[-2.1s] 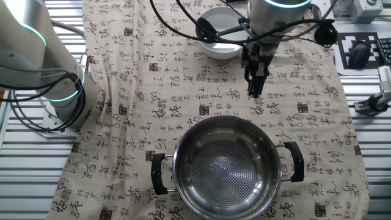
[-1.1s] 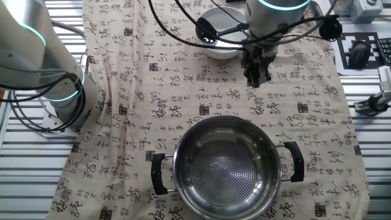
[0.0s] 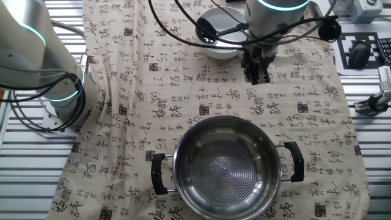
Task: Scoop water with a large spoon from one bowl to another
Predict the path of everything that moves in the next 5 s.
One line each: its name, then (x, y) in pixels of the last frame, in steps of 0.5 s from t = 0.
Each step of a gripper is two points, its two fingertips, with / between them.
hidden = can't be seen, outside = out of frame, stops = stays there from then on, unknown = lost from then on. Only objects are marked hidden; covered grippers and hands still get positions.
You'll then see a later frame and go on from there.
gripper: (248, 80)/(248, 80) (246, 80)/(246, 80) (255, 78)/(255, 78) (269, 78)/(269, 78) (267, 79)/(267, 79) (267, 79)/(267, 79) (266, 65)/(266, 66) (263, 44)/(264, 50) (263, 44)/(263, 44) (263, 33)/(265, 39) (261, 12)/(264, 29)

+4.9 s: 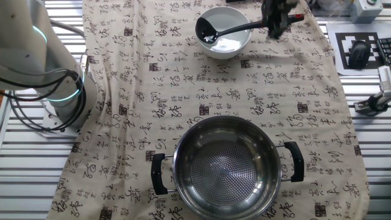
gripper: (263, 20)/(267, 33) (259, 13)/(261, 27) (260, 20)/(260, 21) (259, 19)/(260, 22) (261, 8)/(266, 23) (263, 7)/(266, 23) (263, 7)/(267, 23) (264, 7)/(268, 22) (270, 8)/(273, 24) (271, 10)/(274, 25) (272, 12)/(276, 27)

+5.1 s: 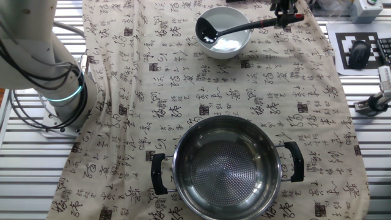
black ladle with red accents: (247, 28) (247, 28) (247, 26) (247, 25) (248, 23) (249, 18) (250, 16) stops
gripper: (272, 12)/(276, 27) (272, 14)/(275, 26) (273, 18)/(274, 23) (273, 16)/(275, 21) (274, 10)/(276, 16) (275, 4)/(276, 10) (277, 1)/(279, 7) outside/(279, 5) outside/(278, 3) stops

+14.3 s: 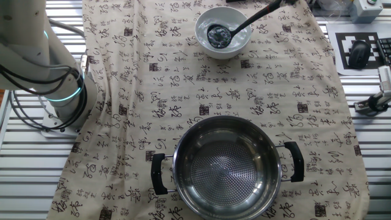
gripper: outside/(281, 5) outside/(281, 5) outside/(281, 5) outside/(281, 3) outside/(280, 2) outside outside outside outside outside outside

